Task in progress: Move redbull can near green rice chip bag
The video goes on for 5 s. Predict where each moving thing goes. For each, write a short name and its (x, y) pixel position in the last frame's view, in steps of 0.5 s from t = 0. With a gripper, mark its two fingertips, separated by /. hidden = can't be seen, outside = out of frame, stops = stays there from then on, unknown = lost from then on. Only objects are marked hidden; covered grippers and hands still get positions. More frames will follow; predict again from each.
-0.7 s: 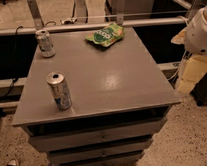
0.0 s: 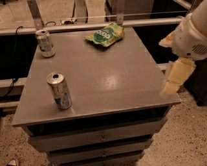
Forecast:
silver and blue Red Bull can: (59, 90) (59, 90) (59, 90) (59, 90) (59, 90) (57, 92) (55, 94) (70, 82) (85, 70) (100, 56) (116, 40)
robot gripper with yellow fingers: (164, 95)/(160, 43) (117, 98)/(119, 51) (82, 102)/(89, 57) (56, 105)/(67, 63) (38, 107)/(51, 70) (37, 104)/(50, 74) (36, 101)/(49, 78) (53, 88)/(64, 66) (69, 75)/(79, 54) (86, 60)/(95, 41) (102, 43)/(110, 25)

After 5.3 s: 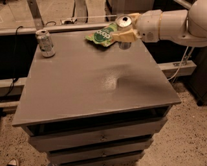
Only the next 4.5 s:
silver and blue Red Bull can: (125, 32) (127, 28) (127, 28) (125, 30) (123, 31) (122, 32) (122, 33) stops
robot gripper with yellow fingers: (111, 35)/(119, 18) (115, 29)/(122, 14) (116, 28)/(123, 15) (114, 29)/(121, 18) (113, 30)/(120, 19) (113, 30)/(119, 20) (112, 30)/(118, 21) (110, 32)/(118, 21) (109, 36)/(121, 19) (119, 34)/(137, 13)

